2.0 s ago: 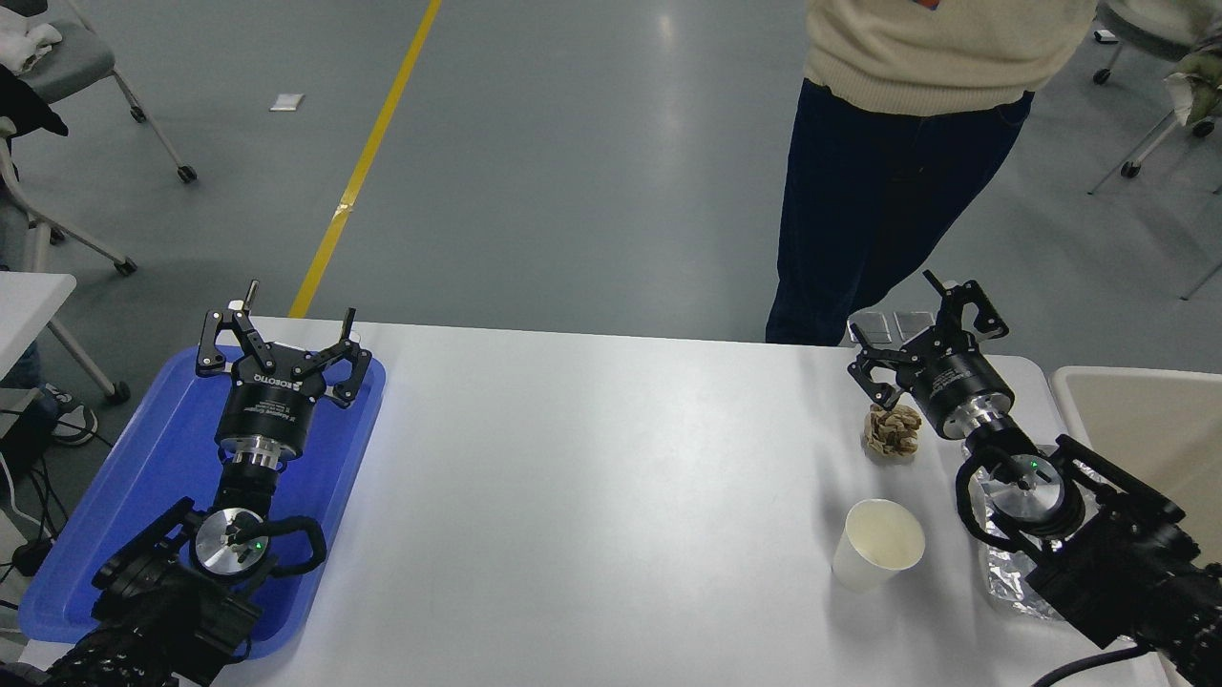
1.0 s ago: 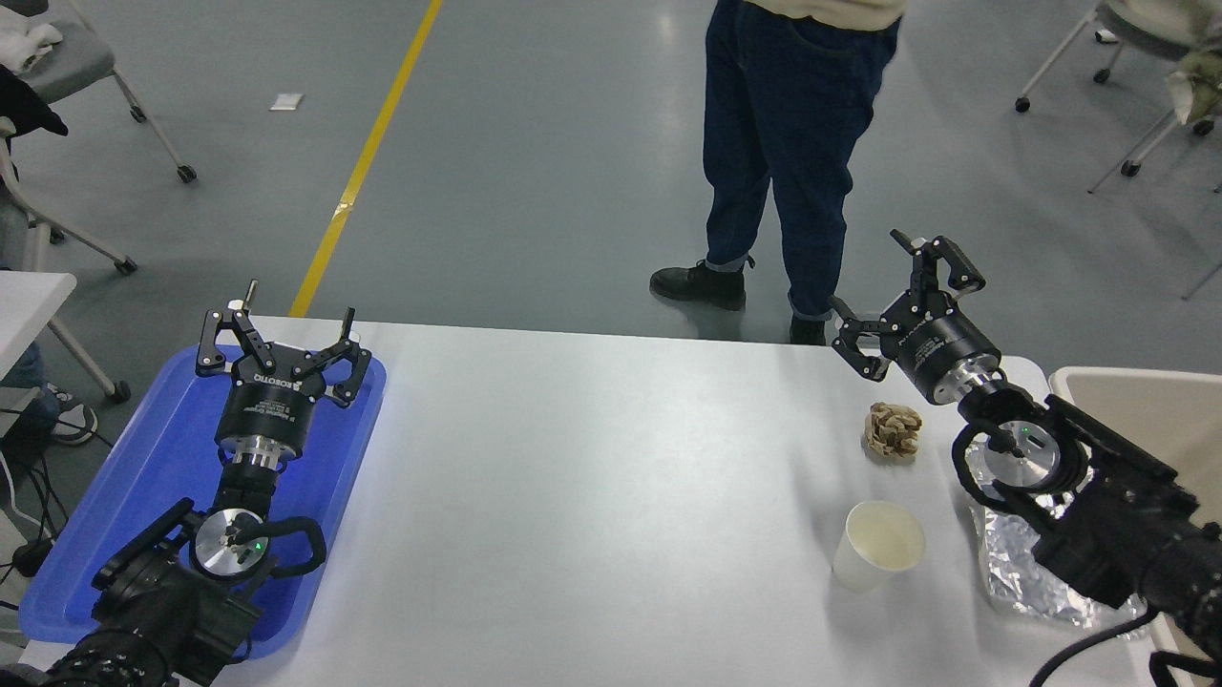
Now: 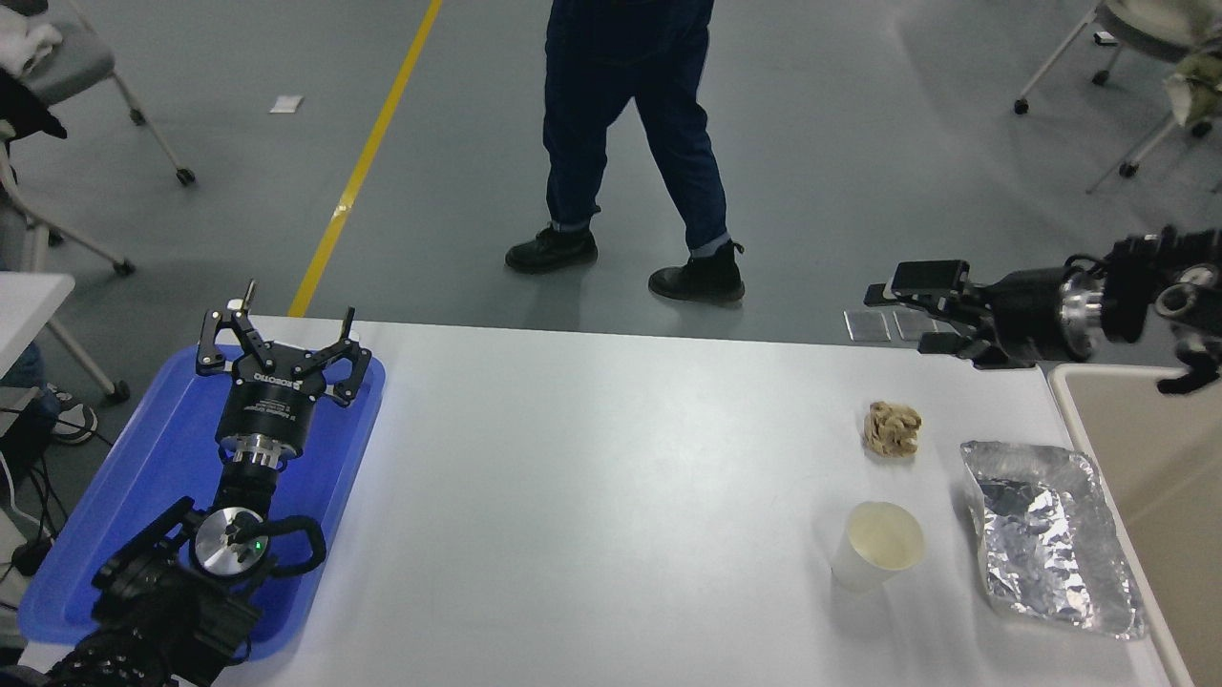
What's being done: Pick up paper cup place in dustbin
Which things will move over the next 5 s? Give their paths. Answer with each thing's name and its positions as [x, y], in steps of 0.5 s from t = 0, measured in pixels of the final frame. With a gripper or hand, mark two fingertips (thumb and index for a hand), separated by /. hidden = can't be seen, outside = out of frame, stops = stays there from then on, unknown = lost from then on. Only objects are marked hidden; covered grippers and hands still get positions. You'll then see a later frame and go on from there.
white paper cup: [878, 544] [878, 544] [878, 544] [878, 544] [878, 544] [878, 544] [878, 544] [881, 541] [905, 519] [958, 476] [1048, 405]
human hand: outside outside outside outside outside outside outside [559, 79]/[548, 88] [655, 86]/[645, 97] outside outside
robot's right gripper: [869, 301]/[918, 344] [954, 391]/[1039, 398] [987, 419]/[1097, 419] [976, 431]/[1087, 433] [916, 480]/[1006, 476] [884, 523]/[961, 517] [886, 533]/[959, 526] [916, 534]/[916, 534] [920, 532]/[920, 532] [973, 496]/[973, 496] [1093, 399]/[1093, 399]

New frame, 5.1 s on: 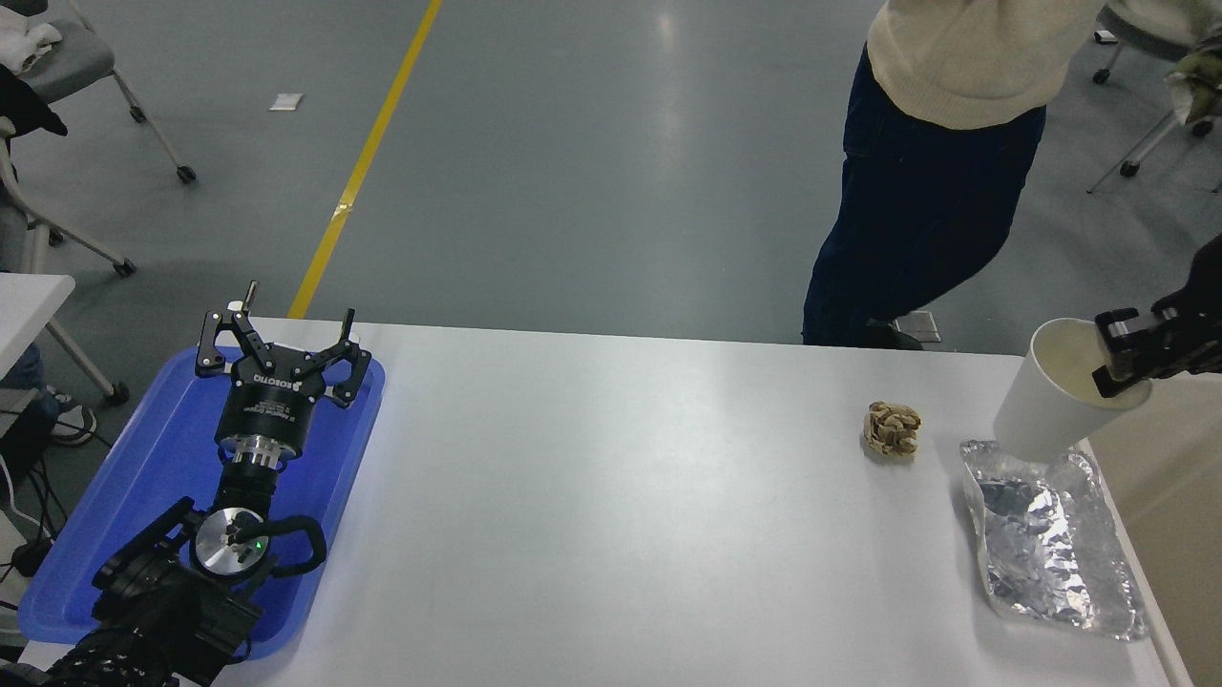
white paper cup: [1067, 389] [1135, 378] hidden hidden hidden [1207, 553] hidden hidden hidden hidden hidden
human hand: outside [1107, 6]/[1130, 17] outside outside outside outside outside [980, 4]/[992, 15] [901, 13]/[918, 25] outside outside
robot's right gripper: [1109, 385]/[1109, 385] [1171, 370]/[1171, 370] outside outside outside outside outside [1147, 449]/outside [1020, 429]/[1101, 458] [933, 403]/[1027, 412] [868, 413]/[974, 410]

